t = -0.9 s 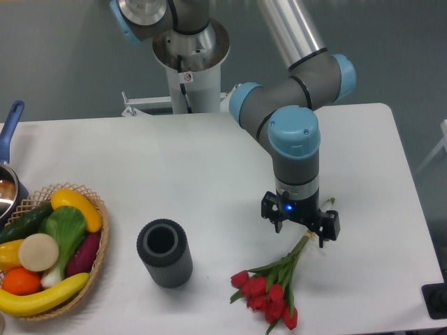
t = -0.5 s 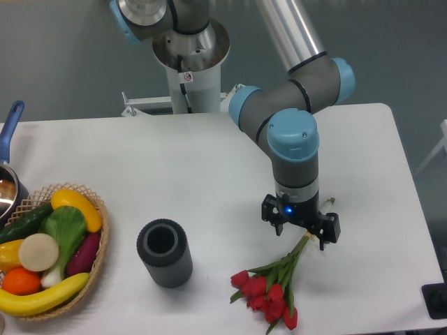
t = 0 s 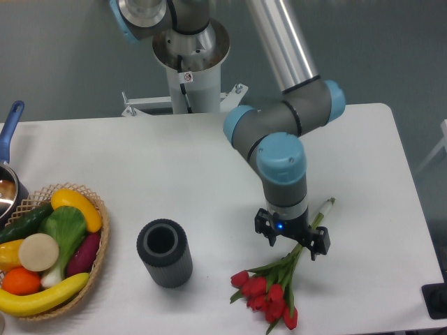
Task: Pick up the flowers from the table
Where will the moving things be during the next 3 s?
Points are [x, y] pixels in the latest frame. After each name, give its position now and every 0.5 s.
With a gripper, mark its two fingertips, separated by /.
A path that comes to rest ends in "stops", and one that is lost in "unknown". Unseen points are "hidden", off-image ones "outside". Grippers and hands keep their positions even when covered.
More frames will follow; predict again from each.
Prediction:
bunch of red tulips: [280, 276] [280, 276] [281, 276] [282, 276] [289, 277] [297, 277] [302, 277]
gripper: [310, 257]/[271, 244] [311, 257]/[277, 241] [312, 267]/[279, 249] [298, 257]/[298, 257] [298, 257]/[298, 257] [314, 249]/[314, 249] [317, 242]/[317, 242]

